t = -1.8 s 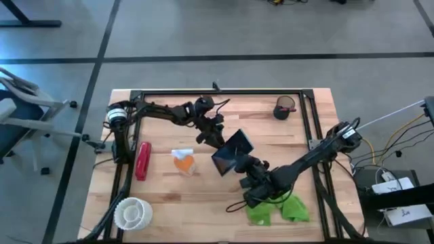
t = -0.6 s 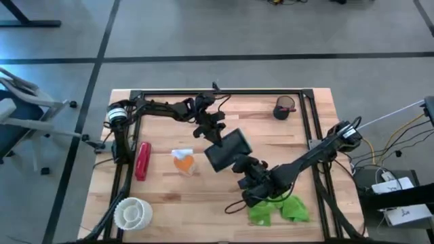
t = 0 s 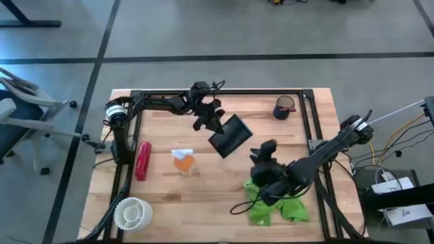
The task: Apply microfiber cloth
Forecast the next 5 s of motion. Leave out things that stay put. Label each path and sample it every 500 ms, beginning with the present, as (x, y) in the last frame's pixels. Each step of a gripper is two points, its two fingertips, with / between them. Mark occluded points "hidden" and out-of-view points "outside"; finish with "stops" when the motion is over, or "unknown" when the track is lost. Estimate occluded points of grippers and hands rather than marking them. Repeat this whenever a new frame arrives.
black tablet: (231, 136) (237, 137) (238, 142) (239, 141) (240, 141) (240, 141) (241, 140) (243, 139) (247, 138) (248, 136) (247, 132)
left gripper: (222, 134)/(224, 132) (228, 136)/(230, 134) (230, 140)/(232, 138) (232, 140)/(234, 138) (233, 140)/(235, 138) (233, 140)/(235, 138) (230, 141)/(235, 136) (224, 138)/(231, 130) (209, 137)/(214, 128) (187, 145)/(191, 137) (177, 152)/(181, 147)
right gripper: (250, 155)/(251, 149) (257, 155)/(260, 149) (250, 153)/(254, 148) (252, 143)/(255, 137) (253, 137)/(255, 131) (252, 135)/(254, 131) (252, 133)/(253, 131) (253, 132)/(255, 130) (256, 131)/(258, 129) (256, 129)/(257, 127) (253, 126)/(255, 123)

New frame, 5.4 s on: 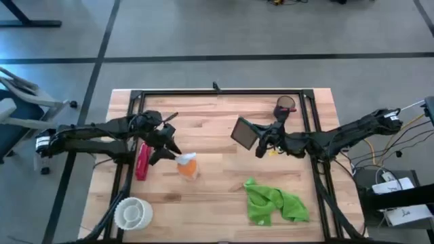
black tablet: (246, 134) (246, 134) (246, 135) (255, 131) (258, 134) (259, 137) (260, 139) (260, 141) (261, 141) (263, 137) (263, 137)
orange spray bottle: (187, 166) (196, 173) (211, 180) (221, 183) (227, 188) (229, 188) (229, 188) (231, 186) (235, 178) (238, 171) (238, 171)
left gripper: (178, 159)/(182, 154) (186, 173)/(189, 167) (201, 182)/(204, 174) (212, 186)/(214, 178) (212, 194)/(216, 184) (208, 205)/(211, 195) (214, 216)/(217, 207) (227, 215)/(229, 208) (234, 206)/(235, 199) (231, 193)/(233, 185) (224, 164)/(229, 152)
right gripper: (252, 126)/(253, 124) (251, 127)/(252, 125) (250, 129)/(251, 127) (258, 123)/(260, 121) (261, 126)/(262, 124) (261, 128)/(262, 126) (261, 130)/(262, 128) (261, 132)/(262, 130) (263, 132)/(264, 130) (266, 128)/(267, 126) (267, 127)/(269, 125)

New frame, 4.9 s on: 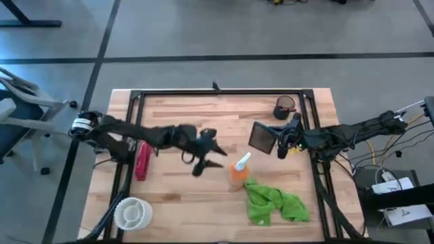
orange spray bottle: (238, 171) (238, 171) (240, 172) (243, 171) (244, 170) (245, 171) (246, 172) (247, 172) (248, 173) (249, 175) (252, 178)
left gripper: (224, 167)/(227, 155) (230, 164)/(237, 151) (236, 167)/(246, 153) (240, 168)/(249, 153) (243, 171)/(251, 154) (244, 172)/(251, 156) (246, 173)/(252, 157) (248, 174)/(253, 159) (251, 172)/(253, 161) (251, 170)/(250, 164) (247, 174)/(248, 170)

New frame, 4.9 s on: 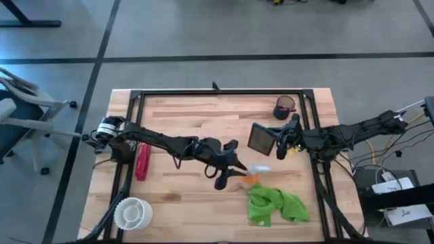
black tablet: (262, 139) (263, 140) (265, 142) (274, 151) (286, 170) (296, 200) (297, 216) (291, 212) (285, 209) (278, 198) (276, 181)
orange spray bottle: (252, 178) (252, 180) (253, 185) (253, 188) (252, 188) (252, 188) (251, 187) (248, 183) (244, 180) (238, 176) (237, 174)
left gripper: (247, 175)/(248, 170) (248, 173)/(249, 168) (245, 182)/(246, 178) (241, 185)/(243, 179) (235, 179)/(239, 170) (224, 176)/(227, 169) (220, 178)/(224, 172) (220, 180)/(223, 173) (219, 181)/(222, 175) (219, 181)/(223, 174) (220, 181)/(225, 170)
right gripper: (266, 130)/(267, 128) (266, 131)/(268, 129) (268, 132)/(269, 130) (275, 140)/(276, 138) (286, 158)/(288, 156) (292, 188)/(295, 186) (289, 202)/(292, 200) (283, 200)/(286, 198) (277, 198)/(280, 196) (272, 187)/(275, 185) (272, 173)/(274, 170)

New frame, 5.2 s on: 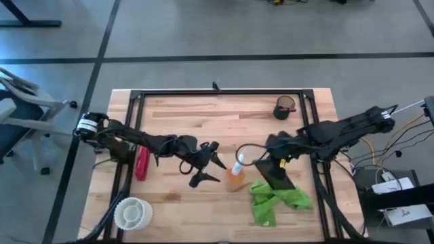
black tablet: (275, 175) (267, 152) (264, 151) (265, 151) (265, 152) (263, 148) (263, 148) (260, 145) (258, 139) (257, 136) (256, 135)
left gripper: (220, 181)/(227, 169) (224, 170)/(233, 153) (231, 169)/(241, 152) (235, 172)/(245, 154) (237, 172)/(245, 154) (237, 174)/(245, 156) stops
right gripper: (272, 167)/(274, 164) (264, 144)/(266, 141) (261, 142)/(263, 140) (261, 143)/(263, 140) (261, 143)/(263, 140) (260, 139)/(262, 137) (260, 139)/(261, 137) (258, 136)/(259, 134) (257, 132)/(259, 130) (258, 129)/(259, 127) (258, 127)/(259, 125)

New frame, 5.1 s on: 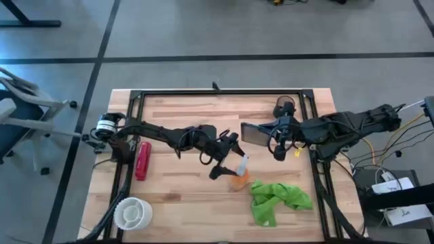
black tablet: (256, 134) (255, 137) (258, 139) (260, 141) stops
left gripper: (239, 176)/(247, 157) (239, 172)/(245, 159) (241, 172)/(246, 161) (241, 174)/(247, 161) (237, 178)/(246, 162) (235, 182)/(244, 165) (235, 185)/(244, 167) (238, 184)/(248, 166) (240, 182)/(252, 164) (243, 181)/(257, 165) (243, 181)/(256, 166)
right gripper: (258, 127)/(259, 125) (257, 128)/(259, 126) (259, 130)/(260, 128) stops

